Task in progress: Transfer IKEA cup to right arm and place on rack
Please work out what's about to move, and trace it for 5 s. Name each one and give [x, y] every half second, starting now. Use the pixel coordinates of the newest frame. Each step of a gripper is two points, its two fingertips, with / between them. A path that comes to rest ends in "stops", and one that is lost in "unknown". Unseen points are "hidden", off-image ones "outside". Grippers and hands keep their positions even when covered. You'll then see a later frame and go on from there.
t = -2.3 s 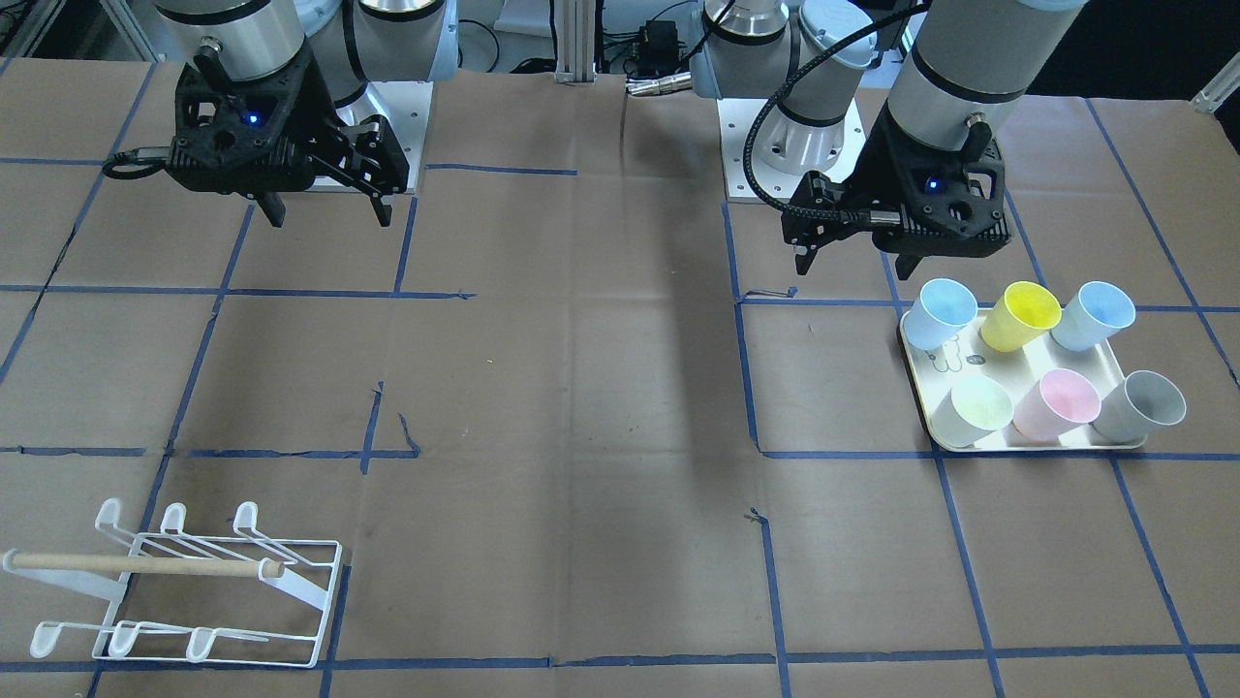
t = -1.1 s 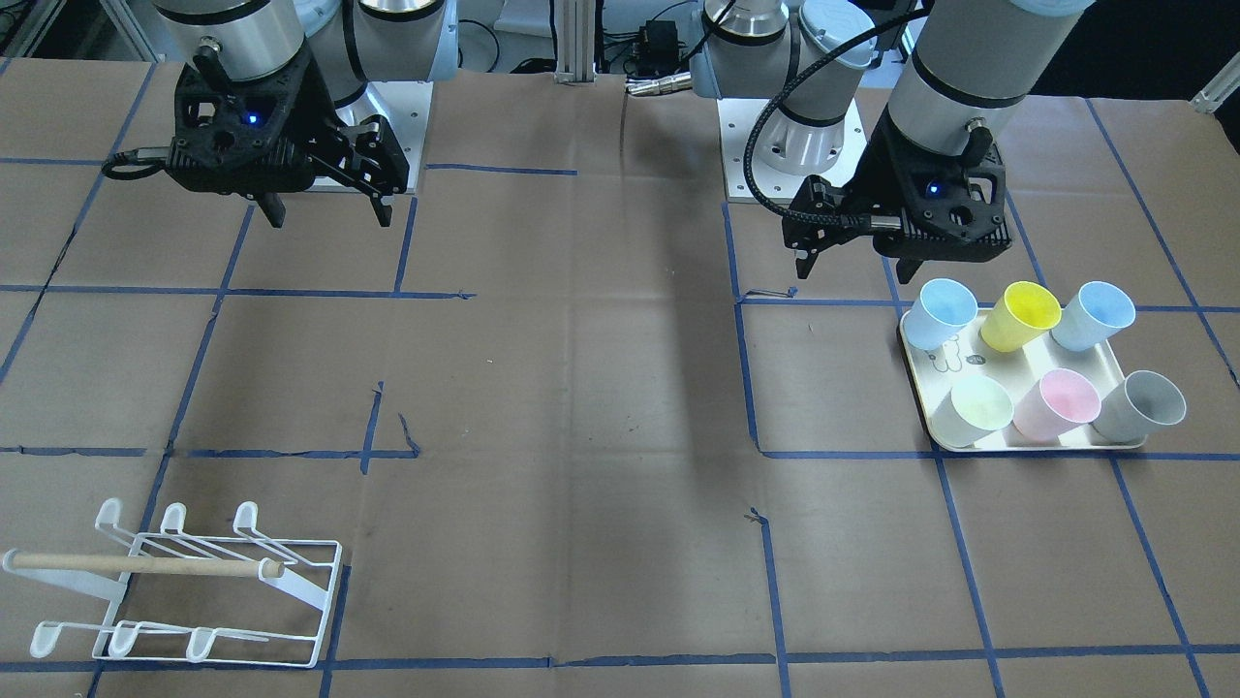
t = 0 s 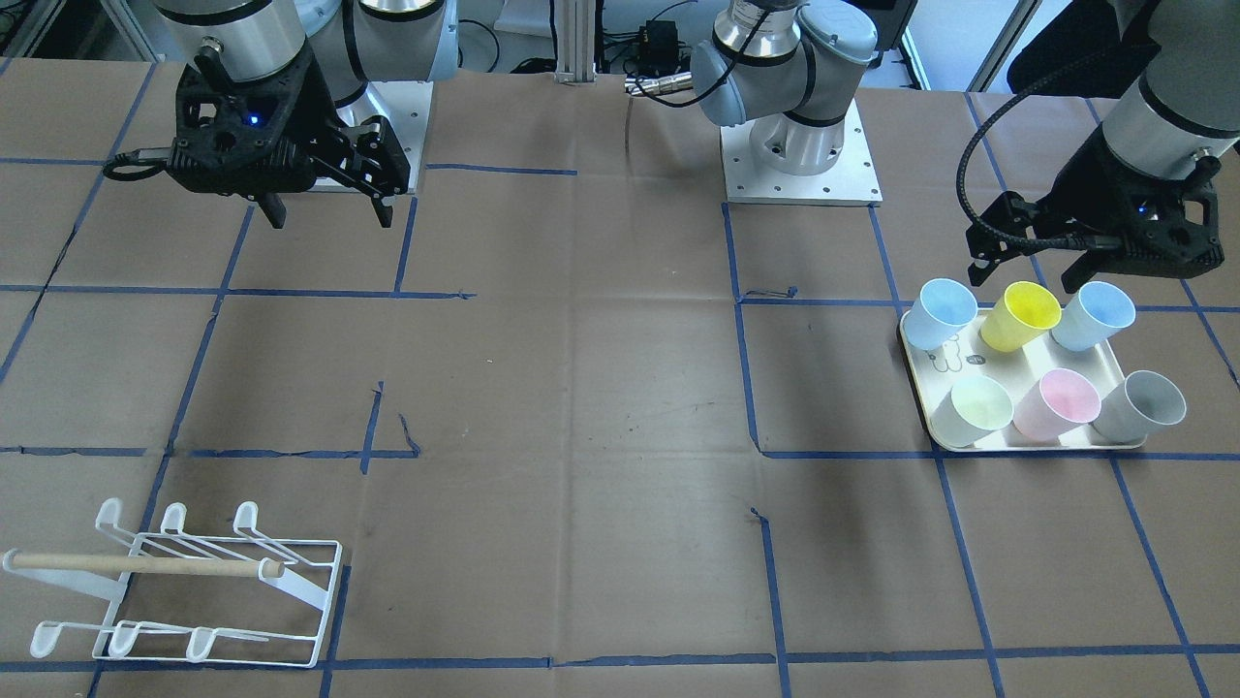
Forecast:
white cup: [971, 409] [971, 409] [971, 409] [971, 409] [971, 410] [974, 411] [976, 413] [984, 419] [994, 427] [1004, 436] [935, 449]
robot's left gripper: [1059, 284]/[974, 279] [1042, 339]/[963, 334] [1013, 389]/[940, 385] [984, 402]/[915, 399] [985, 397]/[918, 396] [980, 396]/[926, 396] [964, 401]/[951, 401] [996, 404]/[995, 404] [1060, 359]/[1058, 359] [1030, 391]/[1028, 390] [939, 419]/[937, 418]
robot's right gripper: [384, 222]/[288, 223] [384, 222]/[287, 224] [383, 223]/[287, 224] [384, 222]/[287, 224] [384, 223]/[287, 224] [385, 224]/[288, 226] [384, 224]/[288, 226] [385, 231]/[289, 233] [392, 245]/[295, 248] [422, 284]/[328, 289] [471, 309]/[391, 329]

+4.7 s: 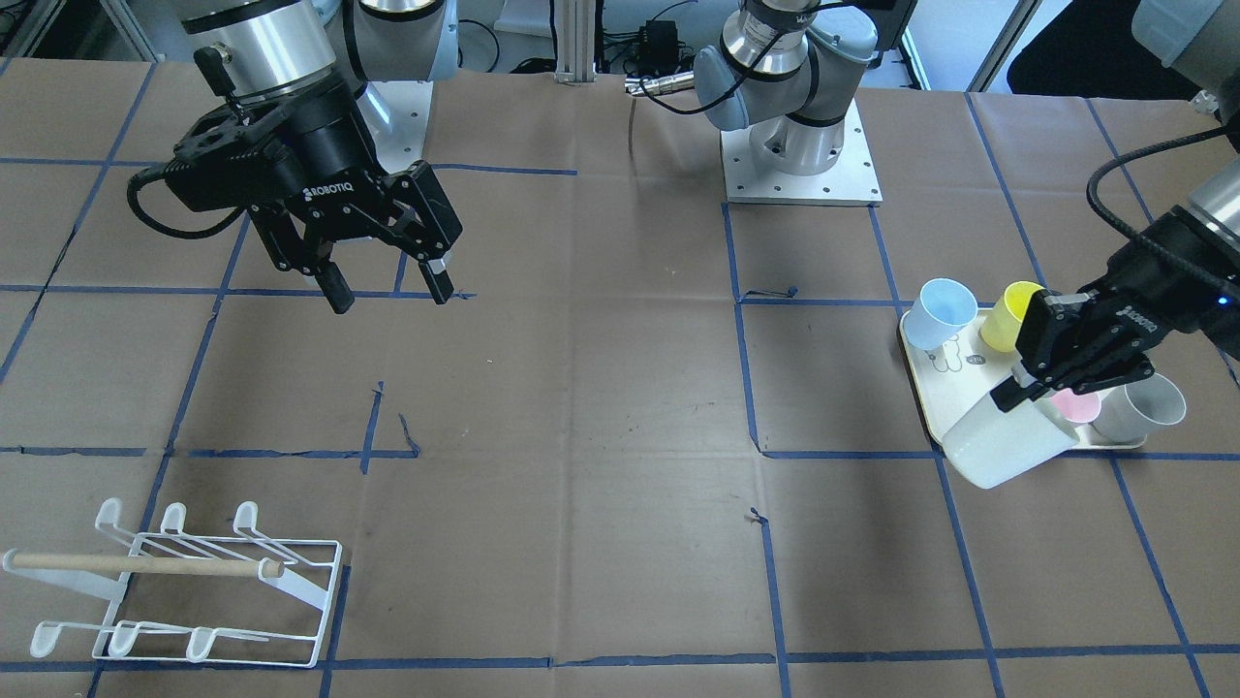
white cup: [1007, 438] [900, 455] [802, 429] [717, 379] [672, 352] [635, 330] stops
robot's left gripper: [1004, 404]/[1002, 404] [898, 418]/[897, 416] [784, 394]/[782, 392] [706, 331]/[704, 329] [641, 292]/[640, 290] stops
robot's right gripper: [438, 296]/[347, 304] [486, 305]/[414, 330] [499, 263]/[467, 300] [478, 243]/[485, 278] [478, 250]/[488, 282] [509, 269]/[517, 291] [533, 280]/[541, 293] [571, 310]/[575, 317] [595, 328]/[595, 335] [611, 344]/[608, 349] [622, 347]/[618, 351]

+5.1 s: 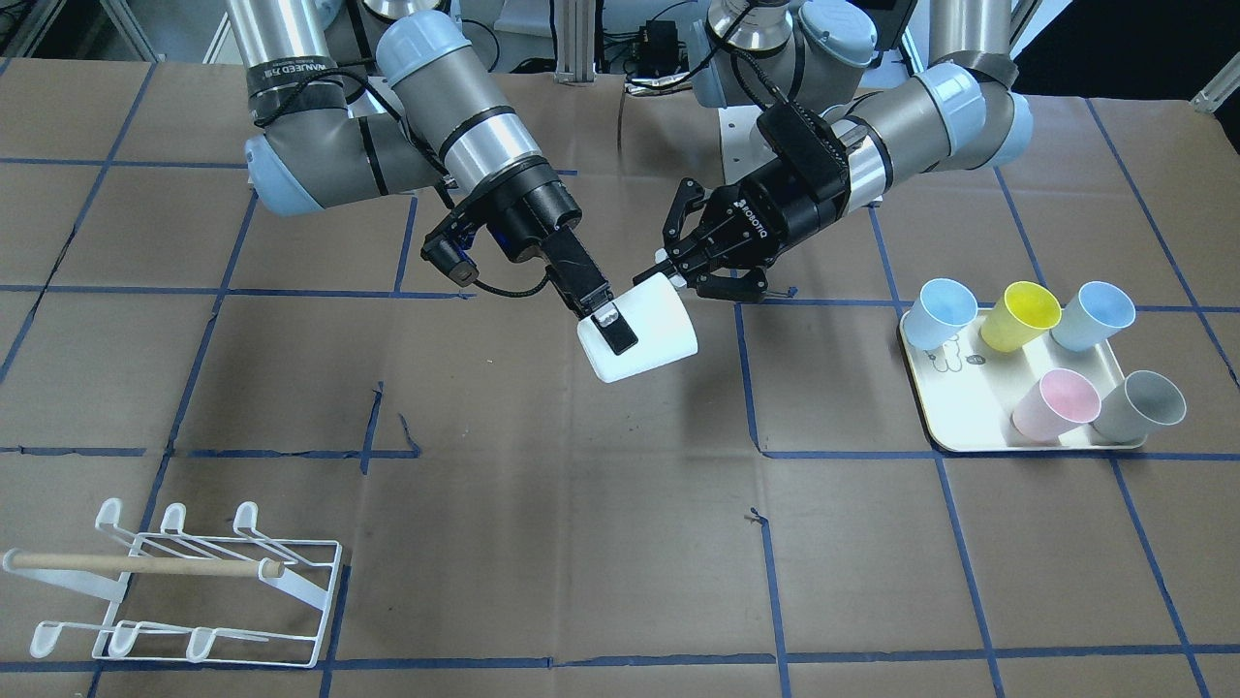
white cup: [637, 330] [637, 328] [637, 327] [633, 330] [622, 341] [521, 397] [392, 467] [278, 533] [219, 584] [159, 636] [165, 641]
robot's left gripper: [637, 292]/[636, 290] [637, 290]/[636, 288] [637, 292]/[636, 289] [654, 316]/[628, 274] [695, 325]/[640, 243] [777, 345]/[709, 267] [884, 417]/[797, 368] [942, 419]/[854, 417] [943, 315]/[853, 322] [936, 277]/[847, 283] [973, 245]/[892, 250]
robot's right gripper: [624, 346]/[619, 350] [628, 349]/[624, 352] [630, 350]/[625, 354] [629, 350]/[625, 353] [625, 355]/[621, 360] [542, 402]/[535, 412] [422, 465]/[390, 480] [293, 544]/[231, 551] [222, 631]/[135, 633] [182, 659]/[98, 657] [193, 665]/[113, 662]

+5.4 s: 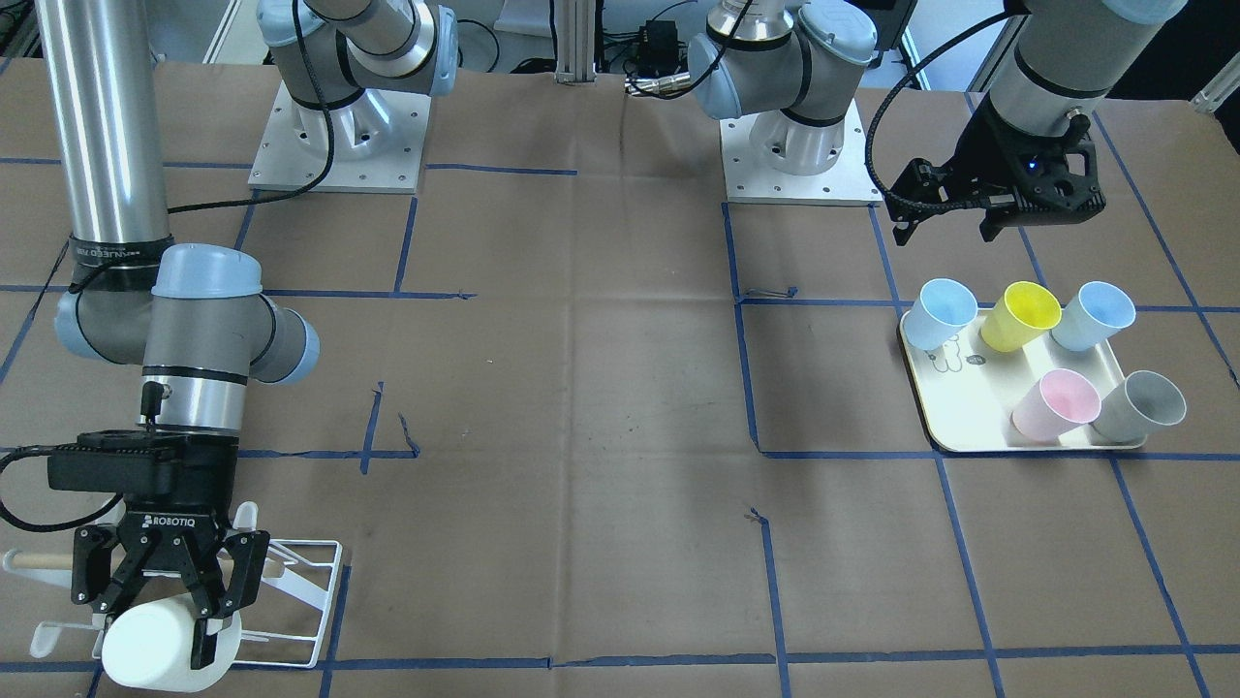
white cup: [170, 644] [191, 645] [212, 647] [223, 648] stops
light blue cup: [940, 314] [940, 314] [940, 314] [940, 314] [940, 314] [951, 317] [962, 319] [1012, 334] [1072, 352] [1058, 385] [978, 432]
robot's left gripper: [987, 218]/[914, 220] [996, 225]/[928, 224] [980, 259]/[916, 258] [956, 288]/[897, 290] [949, 298]/[890, 300] [938, 303]/[895, 304] [934, 309]/[932, 309] [992, 309]/[990, 309] [1067, 307]/[1064, 306] [1050, 379]/[1047, 379] [969, 411]/[967, 409]
robot's right gripper: [203, 663]/[125, 660] [223, 646]/[129, 642] [212, 636]/[104, 632] [190, 580]/[73, 580] [251, 504]/[140, 524] [321, 464]/[240, 495] [361, 441]/[315, 475] [392, 427]/[383, 457] [428, 374]/[444, 403] [427, 354]/[454, 379] [432, 356]/[459, 379]

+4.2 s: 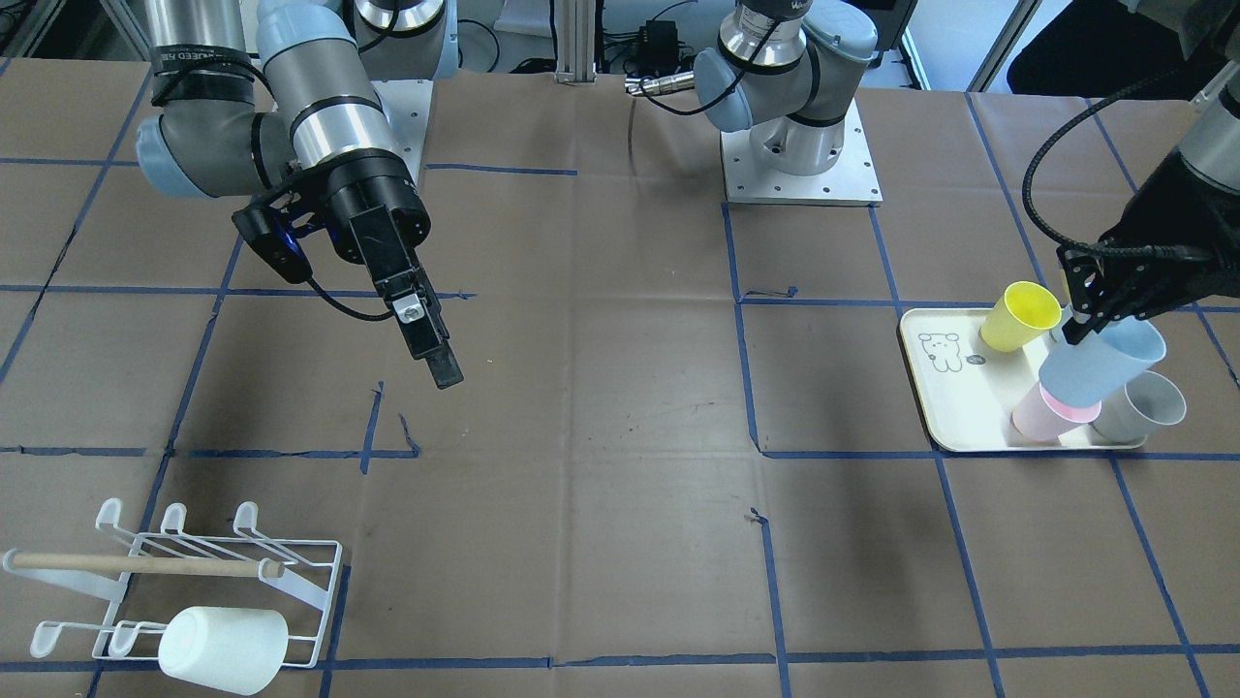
light blue cup: [1100, 361] [1020, 408] [939, 453] [804, 402] [719, 367] [665, 343] [657, 341] stops
robot's left gripper: [1073, 338]/[1071, 338] [1016, 401]/[1014, 400] [909, 403]/[906, 401] [782, 363]/[780, 361] [704, 320]/[703, 318] [657, 305]/[655, 303] stops
robot's right gripper: [430, 356]/[450, 384] [426, 356]/[454, 380] [450, 353]/[474, 375] [484, 346]/[502, 366] [498, 350]/[514, 365] [538, 344]/[546, 356] [568, 345]/[569, 350] [593, 342]/[591, 344] [614, 347]/[608, 347] [642, 352]/[631, 352] [648, 353]/[637, 353]

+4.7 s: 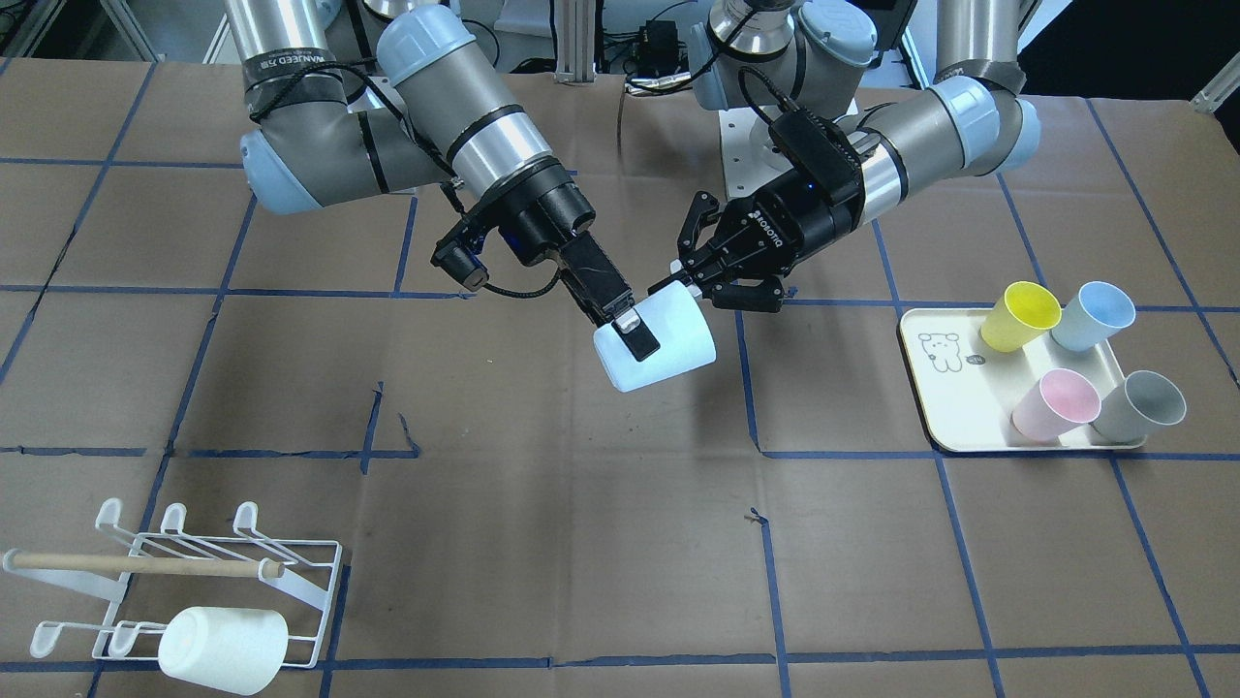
light blue cup: [655, 339] [656, 337] [657, 336] [659, 334] [614, 360] [563, 389] [399, 451] [209, 515] [57, 559] [6, 610] [13, 625]
robot's left gripper: [652, 302]/[651, 300] [653, 301]/[651, 299] [654, 299]/[651, 296] [669, 318]/[642, 278] [708, 331]/[653, 254] [805, 361]/[736, 286] [915, 424]/[830, 369] [939, 439]/[853, 427] [922, 316]/[834, 322] [914, 275]/[827, 283] [919, 275]/[832, 285]
robot's right gripper: [645, 352]/[634, 352] [649, 355]/[638, 354] [652, 357]/[642, 356] [653, 355]/[643, 355] [649, 358]/[640, 359] [560, 410]/[557, 411] [388, 479]/[372, 487] [214, 525]/[170, 531] [31, 564]/outside outside outside

